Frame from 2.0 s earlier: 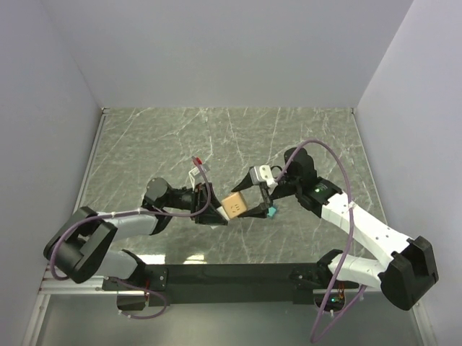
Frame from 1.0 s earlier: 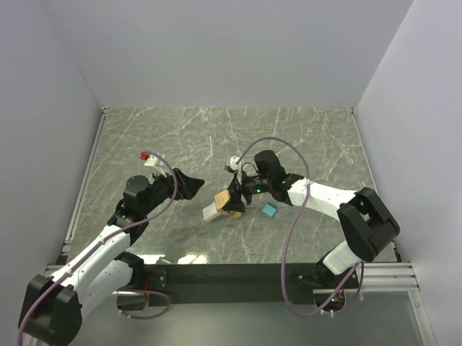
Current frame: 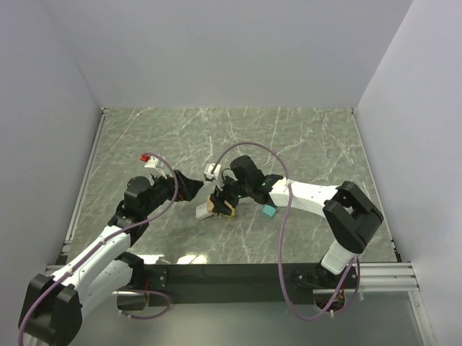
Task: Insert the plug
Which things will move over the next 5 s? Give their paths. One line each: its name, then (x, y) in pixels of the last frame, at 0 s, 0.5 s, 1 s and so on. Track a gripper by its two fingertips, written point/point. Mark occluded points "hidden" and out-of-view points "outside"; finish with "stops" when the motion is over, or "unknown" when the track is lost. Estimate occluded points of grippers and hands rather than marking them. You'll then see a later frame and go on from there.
teal plug: (269, 210) (269, 210) (269, 210) (269, 210) (269, 210) (269, 210) hidden (248, 182) (241, 192) stops
robot's left gripper: (185, 180)/(202, 182) (184, 179)/(202, 182) (184, 178)/(201, 181) (183, 166)/(202, 170) (183, 162)/(202, 169) (184, 163)/(203, 169) (190, 166)/(207, 175) (205, 173)/(218, 183) (223, 181)/(232, 189) (232, 185)/(237, 190) (237, 189)/(237, 189)
robot's right gripper: (213, 211)/(218, 195) (211, 212)/(217, 193) (210, 195)/(220, 173) (243, 188)/(265, 182) (262, 199)/(282, 201) (259, 205)/(275, 207) (259, 188)/(271, 186) (240, 184)/(247, 172) (233, 199)/(237, 185) stops

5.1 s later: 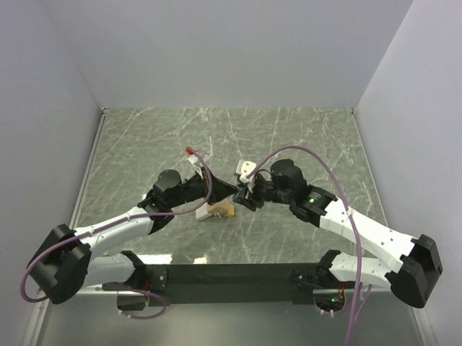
teal plug: (240, 192) (237, 189) (232, 181) (228, 179) (225, 179) (225, 180) (229, 180) (233, 178) (247, 162) (241, 172) (240, 188)
robot's left gripper: (237, 189)/(237, 189) (236, 185)/(236, 185) (228, 177)/(228, 177) (212, 173)/(212, 173) (211, 173)/(211, 173) (215, 176)/(215, 176) (217, 176)/(217, 176) (217, 164)/(222, 179) (201, 167)/(216, 182) (207, 179)/(221, 196) (202, 180)/(215, 189)
robot's right gripper: (233, 199)/(237, 186) (229, 199)/(239, 176) (234, 188)/(249, 165) (237, 169)/(250, 155) (234, 180)/(238, 163) (231, 181)/(232, 167) (228, 184)/(228, 176) (234, 182)/(234, 175) (246, 163)/(250, 158) (241, 173)/(246, 172) (239, 190)/(243, 190)

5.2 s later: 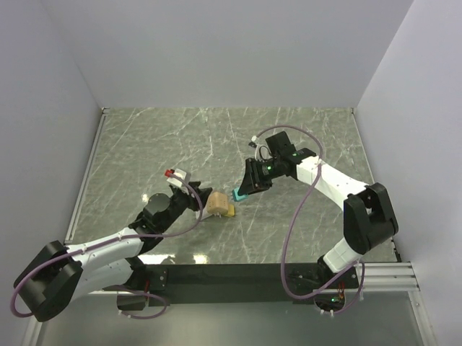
teal plug: (240, 194) (237, 196) (233, 197) (235, 200) (234, 200) (233, 200) (231, 201) (229, 201) stops
robot's left gripper: (200, 182)/(211, 187) (199, 189)/(206, 190) (196, 193)/(201, 193) (198, 194)/(202, 194) (198, 196)/(202, 195) (200, 197)/(203, 197) (200, 198)/(203, 198) stops
robot's right gripper: (238, 194)/(243, 194) (234, 200)/(239, 200) (231, 198)/(236, 198) (233, 201)/(238, 201) (232, 201)/(237, 201) (230, 199)/(235, 200) (228, 201)/(233, 201) (227, 201)/(233, 202) (226, 201)/(231, 202) stops

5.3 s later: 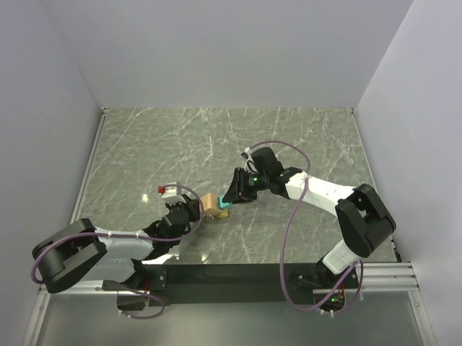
orange cube socket: (211, 204) (209, 203) (207, 203) (207, 203) (206, 202) (209, 198) (213, 193) (217, 185) (219, 188) (228, 184) (230, 184)
white plug adapter: hidden hidden hidden hidden hidden hidden hidden (202, 190) (204, 188) (215, 178) (218, 175)
yellow plug: (222, 212) (221, 210) (221, 209) (220, 209) (220, 208) (223, 203) (226, 198) (229, 191) hidden hidden (244, 182)
teal plug: (225, 202) (223, 200) (221, 199) (220, 199) (218, 198) (222, 194) (226, 190) (230, 184) (232, 192) (238, 193) (239, 196)
robot's left gripper: (197, 200)/(199, 199) (196, 199)/(198, 199) (194, 198)/(196, 198) (194, 198)/(196, 198) (193, 198)/(195, 197) (183, 200)/(196, 198) (191, 188)/(208, 188) (181, 187)/(198, 185) (181, 191)/(197, 189) stops
robot's right gripper: (222, 201)/(227, 202) (220, 199)/(225, 200) (218, 198)/(223, 199) (216, 197)/(221, 198) (214, 198)/(220, 199) (216, 197)/(221, 198) (224, 189)/(230, 189) (228, 183)/(234, 184) (230, 192)/(236, 192) (235, 195)/(242, 194) (232, 201)/(252, 196)

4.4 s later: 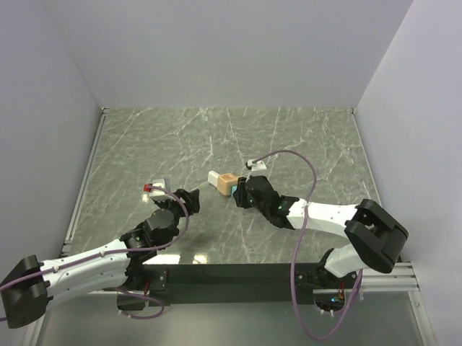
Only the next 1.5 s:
robot's left gripper: (181, 191)/(197, 189) (180, 192)/(196, 190) (167, 189)/(187, 184) (149, 173)/(170, 164)
robot's right gripper: (235, 194)/(241, 193) (233, 202)/(251, 198) (239, 191)/(261, 187) (280, 168)/(303, 172)

